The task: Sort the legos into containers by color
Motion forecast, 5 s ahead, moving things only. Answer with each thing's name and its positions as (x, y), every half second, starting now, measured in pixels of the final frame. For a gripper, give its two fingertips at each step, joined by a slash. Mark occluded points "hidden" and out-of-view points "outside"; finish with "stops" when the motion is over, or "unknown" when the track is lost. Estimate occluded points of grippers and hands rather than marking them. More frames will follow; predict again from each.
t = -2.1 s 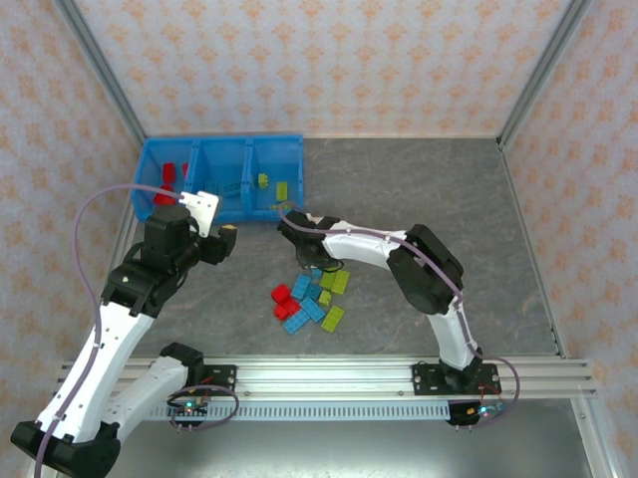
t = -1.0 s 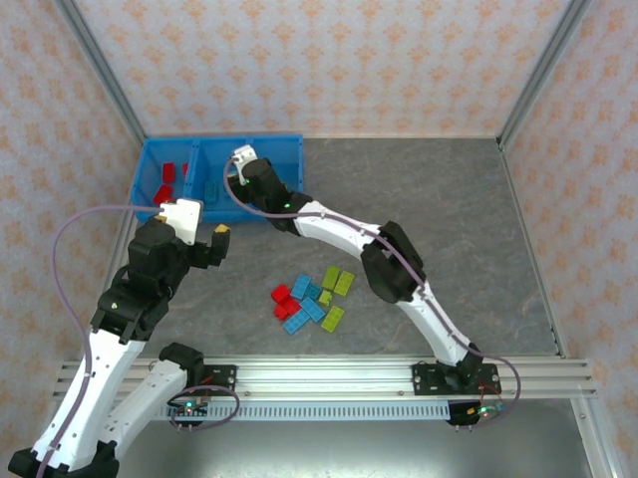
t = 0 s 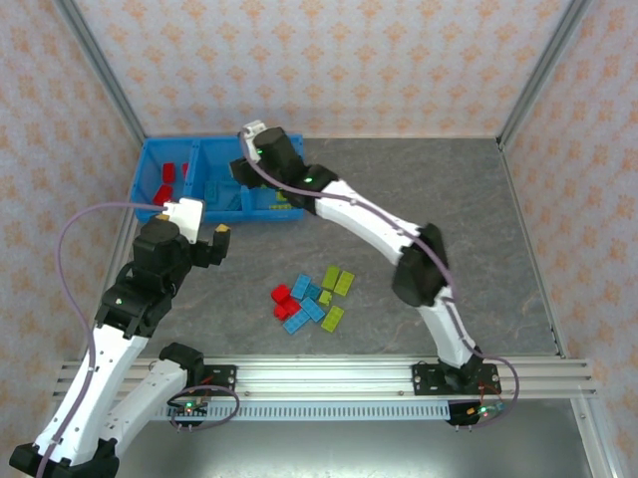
red brick: (280, 293) (280, 293) (280, 293) hidden hidden hidden hidden (181, 196) stops
robot's left gripper: (176, 217)/(220, 226) (223, 225)/(258, 233) (262, 287)/(291, 298) (276, 287)/(290, 293) (267, 285)/(277, 288) (174, 190)/(184, 185) (162, 179)/(173, 172) (162, 175)/(177, 164) (238, 216)/(257, 222) (233, 233)/(260, 249) (228, 231)/(260, 249)
robot's right gripper: (235, 164)/(248, 158) (332, 236)/(357, 226) (337, 257)/(369, 247) (346, 260)/(379, 252) (344, 267)/(376, 261) (338, 275)/(370, 272) (342, 269)/(374, 268) (342, 272)/(374, 272) (320, 276)/(351, 273) (335, 271)/(359, 277) (340, 284)/(357, 290)

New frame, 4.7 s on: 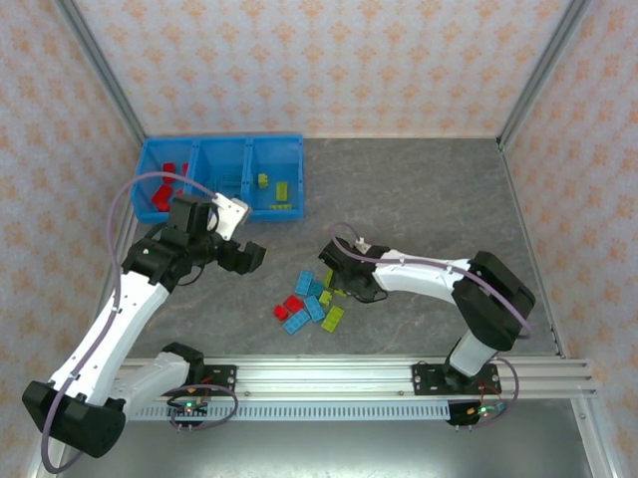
long green brick: (344, 285) hidden hidden hidden hidden (288, 191) stops
long green brick: (282, 191) (282, 191) (282, 191) hidden hidden (266, 188) stops
small green brick: (263, 180) (263, 180) (263, 180) (263, 180) hidden (263, 166) stops
robot's left gripper: (230, 231)/(261, 249) (227, 231)/(260, 249) (222, 229)/(256, 249) (218, 229)/(252, 249) (215, 228)/(250, 248) (218, 237)/(254, 239) (256, 308)/(283, 299) (268, 315)/(283, 309) (268, 312)/(274, 310) (187, 219)/(193, 214) (152, 172)/(156, 167)
robot's right gripper: (340, 281)/(361, 287) (345, 286)/(356, 290) (331, 248)/(337, 248) (273, 181)/(279, 179) (265, 181)/(281, 175) (331, 212)/(364, 202) (353, 248)/(388, 241) (353, 251)/(388, 246) (343, 263)/(376, 257) (321, 275)/(350, 267) (329, 267)/(359, 261)

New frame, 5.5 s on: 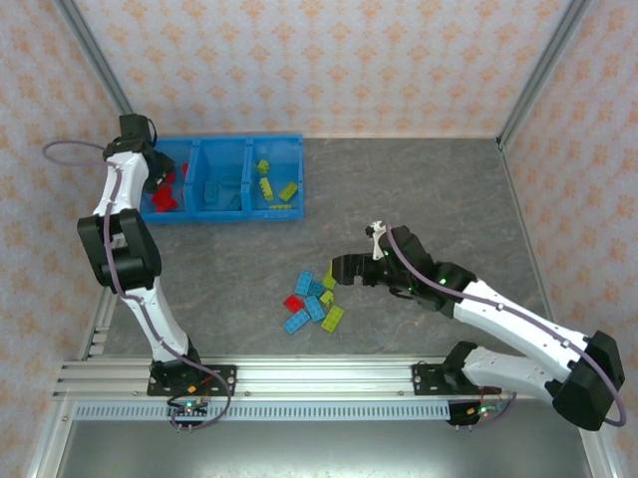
long green brick: (330, 277) (330, 277) hidden hidden hidden hidden hidden (275, 190) (275, 190) (275, 190) hidden
long blue brick: (304, 283) (304, 283) (304, 283) (304, 283) (304, 283) (304, 283) (304, 283) (304, 283) (304, 283) (304, 283) (266, 226)
robot's left gripper: (154, 184)/(163, 173) (219, 193)/(237, 188) (227, 234)/(261, 246) (224, 235)/(258, 248) (216, 233)/(252, 246) (207, 233)/(245, 245) (204, 236)/(242, 247) (266, 276)/(295, 280) (295, 270)/(317, 269) (299, 275)/(308, 274) (252, 209)/(262, 208)
robot's right gripper: (335, 264)/(366, 261) (327, 259)/(360, 263) (324, 269)/(346, 275) (334, 274)/(343, 277) (304, 204)/(314, 204) (266, 178)/(280, 173) (282, 177)/(303, 170) (352, 230)/(382, 223) (353, 245)/(382, 242) (348, 250)/(378, 247) (343, 257)/(372, 254)

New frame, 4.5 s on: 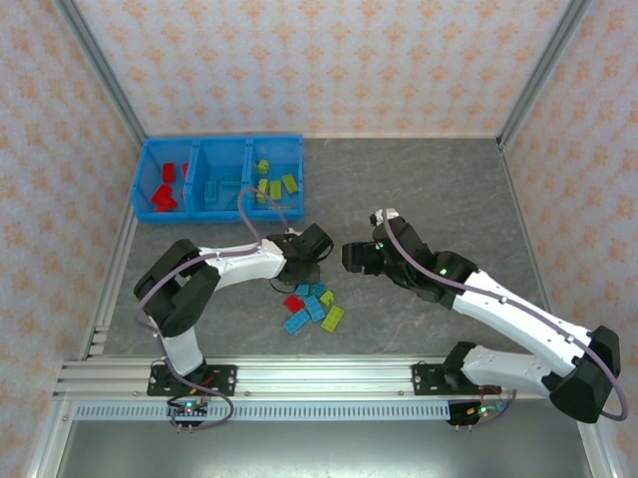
long blue brick: (304, 283) (266, 226) (247, 209) (228, 192) stops
small green brick: (327, 298) (327, 298) (327, 298) (327, 298) hidden hidden hidden hidden (464, 345) (462, 345) (452, 346)
robot's left gripper: (299, 275)/(308, 275) (250, 207)/(260, 206) (210, 164)/(221, 162) (208, 174)/(226, 168) (257, 214)/(279, 224) (252, 235)/(275, 252) (241, 233)/(267, 251) (226, 233)/(256, 251) (228, 234)/(260, 252) stops
robot's right gripper: (348, 250)/(377, 247) (343, 257)/(372, 254) (344, 258)/(373, 254) (343, 261)/(372, 258) (324, 288)/(353, 286) (323, 296)/(335, 295) (327, 268)/(336, 267) (326, 210)/(348, 212) (442, 238)/(471, 264) (472, 302)/(485, 336) (458, 316)/(469, 349)

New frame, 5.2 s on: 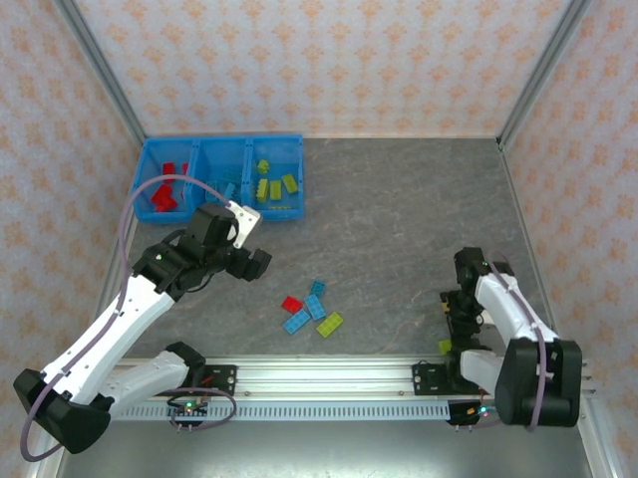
small green brick: (446, 347) (431, 339) (429, 338) (428, 338) hidden hidden (285, 200) stops
robot's left gripper: (231, 235)/(264, 254) (231, 235)/(264, 254) (231, 235)/(264, 255) (231, 235)/(264, 255) (230, 235)/(263, 254) (197, 227)/(236, 241) (190, 226)/(230, 238) (220, 234)/(256, 240) (300, 274)/(326, 281) (313, 280)/(328, 283) (306, 245)/(318, 246)
robot's right gripper: (448, 314)/(456, 348) (433, 287)/(444, 322) (417, 317)/(444, 342) (417, 329)/(432, 344) (405, 265)/(411, 272) (301, 185)/(309, 186) (274, 174)/(293, 170) (326, 181)/(352, 176) (395, 241)/(432, 243) (399, 248)/(436, 252) (389, 257)/(423, 261)

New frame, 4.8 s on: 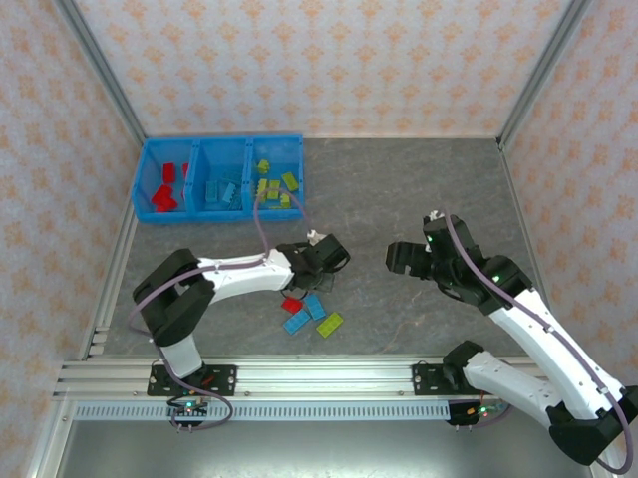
red brick: (291, 305) (291, 305) (291, 305) (291, 305) (292, 305) (292, 306) hidden hidden hidden (167, 181) (164, 179)
robot's left gripper: (313, 273)/(324, 275) (236, 170)/(248, 169) (217, 160)/(235, 156) (250, 196)/(266, 190) (281, 298)/(296, 285) (282, 310)/(298, 293) (290, 312)/(297, 304) (251, 251)/(258, 243) (157, 181)/(163, 173) (155, 179)/(168, 166) (213, 174)/(229, 166)
robot's right gripper: (394, 253)/(430, 257) (387, 257)/(419, 263) (391, 257)/(423, 265) (386, 255)/(418, 263) (383, 255)/(415, 264) (387, 255)/(419, 264) (387, 257)/(419, 266) (352, 275)/(377, 277) (348, 268)/(372, 271) (355, 270)/(380, 273) (346, 280)/(373, 281)

